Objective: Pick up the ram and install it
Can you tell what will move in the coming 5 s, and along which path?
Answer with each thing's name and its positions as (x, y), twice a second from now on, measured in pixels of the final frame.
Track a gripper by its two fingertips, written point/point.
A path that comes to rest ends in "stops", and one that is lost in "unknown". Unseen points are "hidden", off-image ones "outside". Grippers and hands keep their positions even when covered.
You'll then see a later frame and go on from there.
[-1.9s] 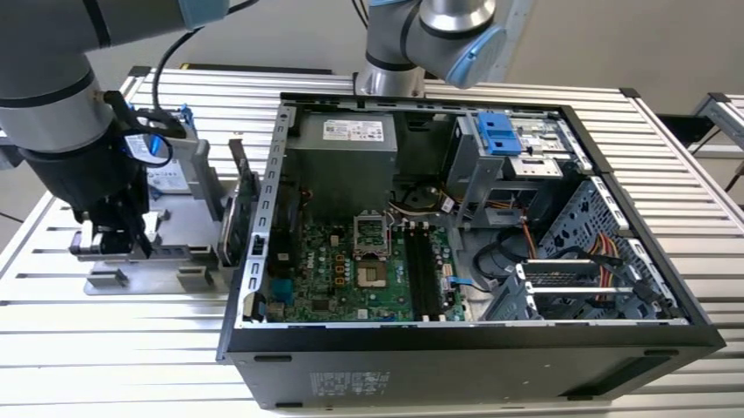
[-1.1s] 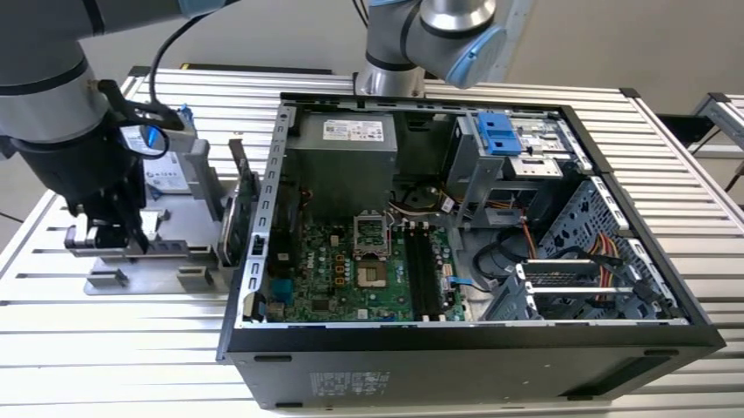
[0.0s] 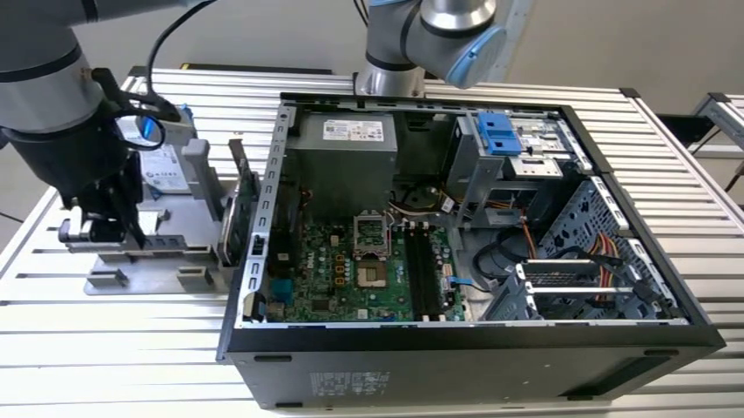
RAM stick: (126, 244) (124, 241) (122, 239) (120, 236) (119, 233) (116, 230) (114, 228) (111, 225) (109, 222) (108, 220) (106, 217)
gripper: (134, 244)/(134, 244) (133, 242)/(133, 242) (131, 240)/(131, 240) (129, 237)/(129, 237) (128, 234)/(128, 234) (126, 231)/(126, 231) (124, 229)/(124, 229) (122, 226)/(122, 226) (120, 223)/(120, 223) (118, 220)/(118, 220) (117, 218)/(117, 218)

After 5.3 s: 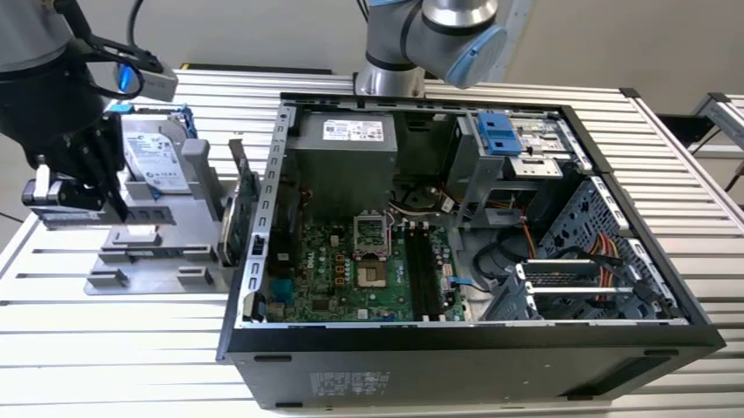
RAM stick: (105, 216) (103, 213) (100, 211) (98, 209) (96, 207) (94, 204) (92, 201) (90, 199) (88, 196) (86, 193) (84, 190)
gripper: (116, 216)/(116, 216) (114, 214)/(114, 214) (112, 211)/(112, 211) (111, 208)/(111, 208) (109, 206)/(109, 206) (107, 203)/(107, 203) (105, 201)/(105, 201) (104, 198)/(104, 198) (102, 196)/(102, 196) (101, 193)/(101, 193) (98, 190)/(98, 190)

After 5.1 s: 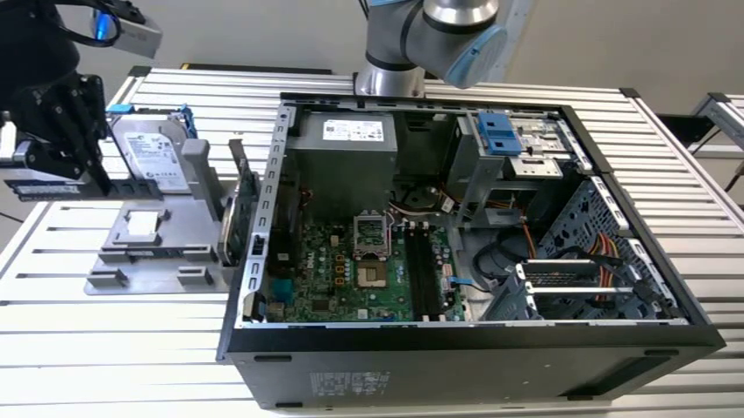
RAM stick: (84, 189) (82, 187) (80, 185) (78, 184) (77, 181) (75, 179) (74, 177) (73, 176) (73, 176) (76, 176) (81, 176)
gripper: (98, 190)/(98, 190) (96, 187)/(96, 187) (95, 185)/(95, 185) (94, 184)/(94, 184) (93, 181)/(93, 181) (91, 178)/(91, 178) (90, 177)/(90, 177) (90, 176)/(90, 176) (89, 176)/(89, 176) (91, 176)/(91, 176) (98, 176)/(98, 176)

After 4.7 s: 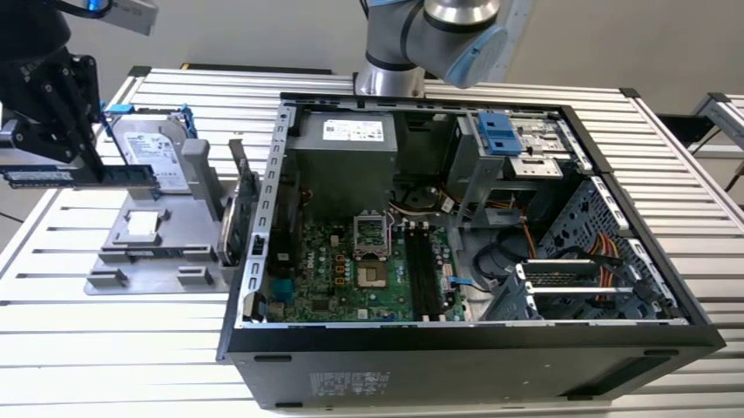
RAM stick: (77, 176) (83, 176) (90, 176) (97, 176) (103, 176) (107, 176) (111, 176) (116, 176) (120, 176) (124, 176) (130, 176)
gripper: (94, 176)/(94, 176) (100, 176)/(100, 176) (108, 177)/(108, 177) (114, 177)/(114, 177) (120, 177)/(120, 177) (124, 177)/(124, 177) (129, 177)/(129, 177) (134, 177)/(134, 177) (137, 177)/(137, 177) (141, 177)/(141, 177) (148, 177)/(148, 177)

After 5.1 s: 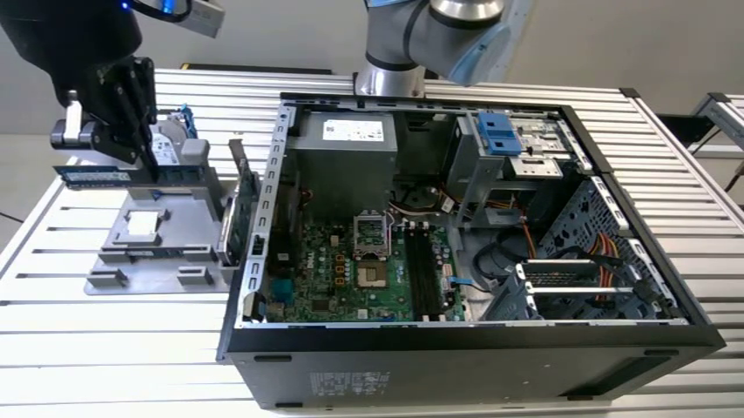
RAM stick: (131, 176) (138, 176) (145, 176) (151, 176) (158, 177) (164, 178) (170, 178) (177, 178) (182, 178) (187, 178) (193, 178)
gripper: (149, 177)/(149, 177) (155, 177)/(155, 177) (162, 177)/(162, 177) (169, 178)/(169, 178) (175, 178)/(175, 178) (181, 178)/(181, 178) (188, 178)/(188, 178) (194, 178)/(194, 178) (199, 178)/(199, 178) (204, 178)/(204, 178) (210, 178)/(210, 178)

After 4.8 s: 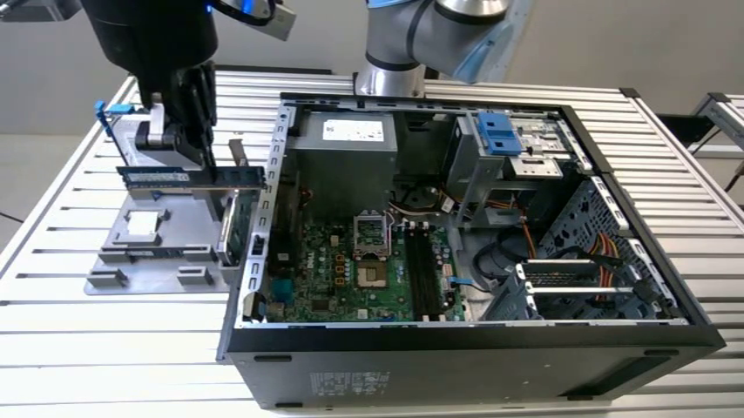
RAM stick: (191, 178) (196, 178) (202, 178) (208, 178) (214, 178) (220, 178) (227, 178) (234, 178) (241, 178) (247, 178) (252, 178)
gripper: (208, 178)/(208, 178) (214, 178)/(214, 178) (220, 178)/(220, 178) (226, 178)/(226, 178) (232, 179)/(232, 179) (238, 179)/(238, 179) (245, 179)/(245, 179) (252, 179)/(252, 179) (258, 179)/(258, 179) (263, 179)/(263, 179) (266, 179)/(266, 179)

